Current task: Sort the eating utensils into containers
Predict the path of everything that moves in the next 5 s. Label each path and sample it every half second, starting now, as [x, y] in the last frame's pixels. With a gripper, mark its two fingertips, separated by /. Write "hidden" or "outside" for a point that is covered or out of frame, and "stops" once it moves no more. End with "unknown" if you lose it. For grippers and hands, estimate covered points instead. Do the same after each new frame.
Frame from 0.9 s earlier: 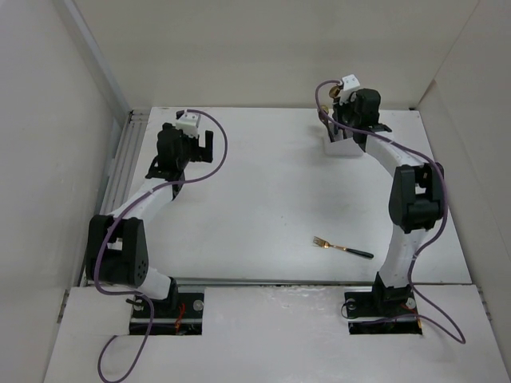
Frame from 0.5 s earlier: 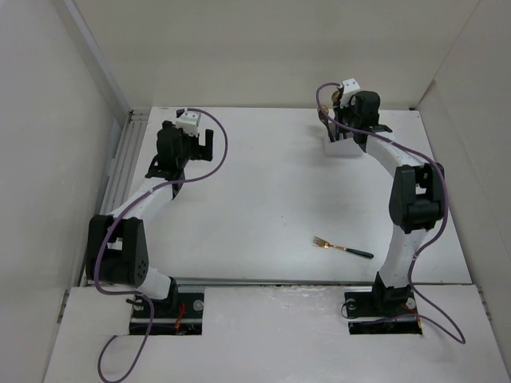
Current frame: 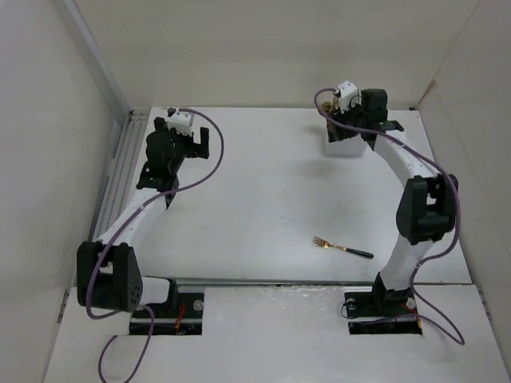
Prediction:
gold fork with dark handle: [343, 247] [343, 247] [343, 246] [341, 237] [329, 208] [333, 155] [339, 109] [342, 103] [342, 115] [342, 120] [342, 120]
robot's left gripper: [178, 128]/[208, 135] [178, 141]/[208, 149] [177, 144]/[208, 153] [177, 144]/[208, 153] [178, 146]/[208, 155] [177, 145]/[208, 154] [178, 142]/[207, 150] [177, 144]/[206, 150] [178, 145]/[207, 151] [176, 143]/[206, 149] [160, 155]/[191, 155]
robot's right gripper: [332, 130]/[344, 123] [328, 244]/[326, 228] [339, 252]/[339, 234] [341, 242]/[341, 242] [322, 215]/[322, 215] [322, 176]/[322, 176] [338, 94]/[338, 94] [348, 102]/[348, 102] [348, 115]/[356, 113] [369, 99]/[396, 98] [476, 146]/[500, 171]

